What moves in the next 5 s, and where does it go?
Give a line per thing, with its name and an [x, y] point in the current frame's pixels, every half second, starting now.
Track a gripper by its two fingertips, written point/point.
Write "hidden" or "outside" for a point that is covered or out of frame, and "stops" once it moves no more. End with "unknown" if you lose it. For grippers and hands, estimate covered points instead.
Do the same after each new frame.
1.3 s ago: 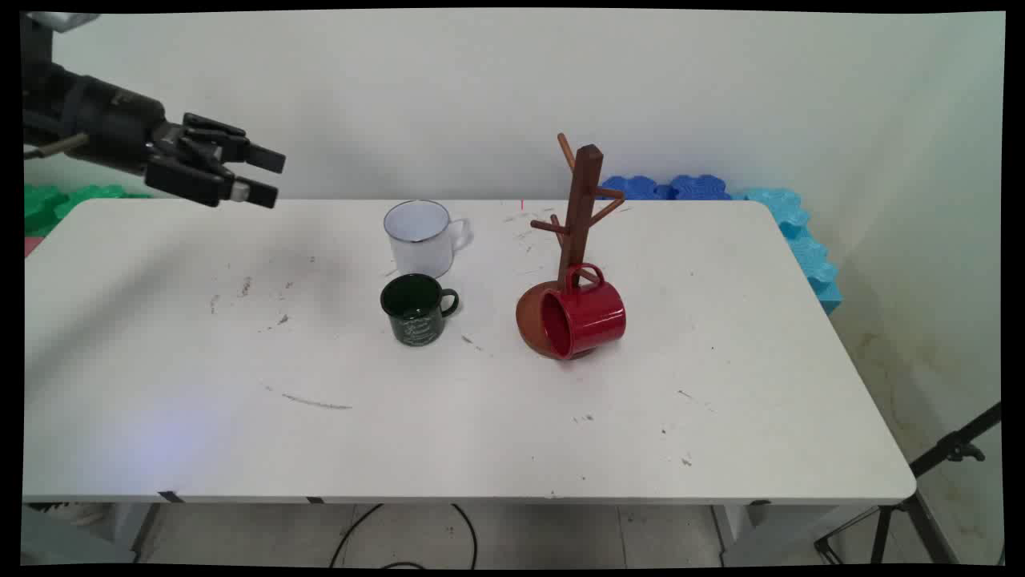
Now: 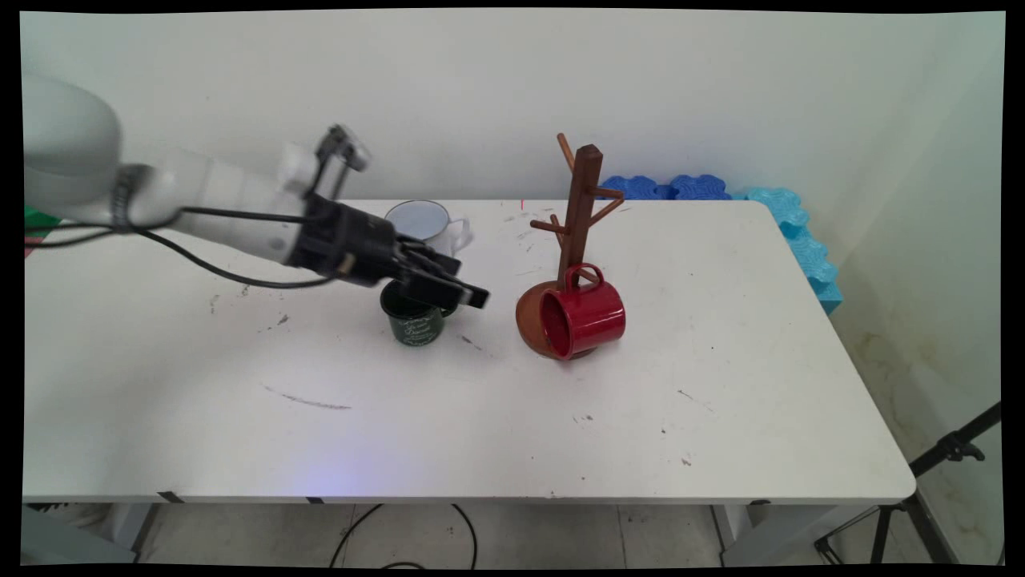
red mug: [583, 316] [583, 316] [583, 316] [583, 316] [583, 316] [586, 315] [591, 317] [605, 334] [615, 348] [606, 342] [575, 339]
black robot gripper: [487, 300]/[460, 266] [533, 316]/[499, 286] [572, 327]/[533, 301] [594, 333]/[556, 309] [615, 339]/[578, 317] [615, 340]/[589, 323] [618, 344]/[605, 335] [630, 358]/[623, 352] [637, 369]/[631, 362] [625, 370]/[620, 363] [586, 375]/[584, 367]

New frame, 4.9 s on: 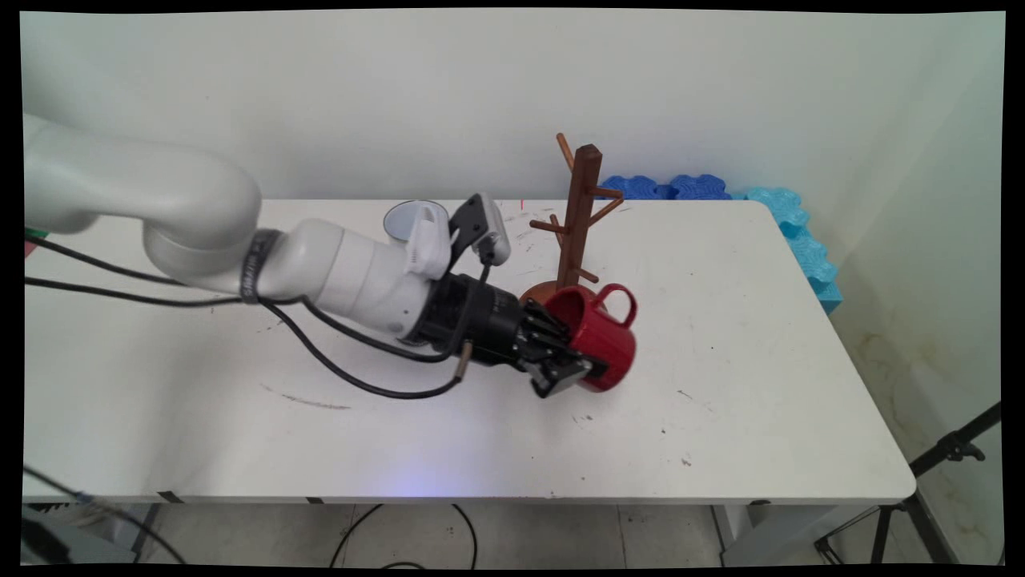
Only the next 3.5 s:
red mug: [591, 337] [531, 346] [471, 356] [441, 357] [434, 361] [439, 364] stops
black robot gripper: [605, 372]/[602, 364] [535, 383]/[534, 374] [464, 394]/[466, 385] [436, 395]/[438, 385] [429, 396]/[431, 386] [434, 399]/[436, 390] [437, 407]/[439, 392] [434, 431]/[444, 377]

